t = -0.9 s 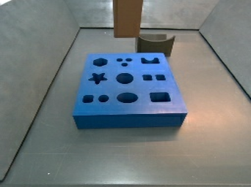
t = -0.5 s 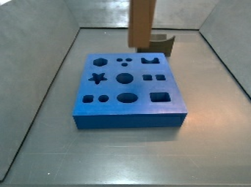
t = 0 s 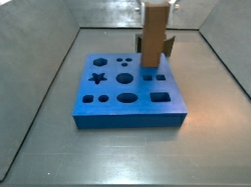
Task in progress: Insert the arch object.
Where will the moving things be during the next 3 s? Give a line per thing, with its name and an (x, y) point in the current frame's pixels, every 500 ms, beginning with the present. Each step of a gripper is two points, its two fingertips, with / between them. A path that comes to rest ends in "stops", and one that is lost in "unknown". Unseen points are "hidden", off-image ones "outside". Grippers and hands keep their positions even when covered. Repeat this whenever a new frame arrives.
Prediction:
brown arch block: (153, 35) (156, 33) (157, 32) (159, 31) (153, 32) (154, 43) (153, 53)
gripper: (164, 22)/(147, 22) (168, 20)/(152, 21) (164, 20)/(148, 21) (169, 19)/(153, 20) (161, 19)/(145, 20) (162, 30)/(147, 31) (161, 40)/(146, 41)

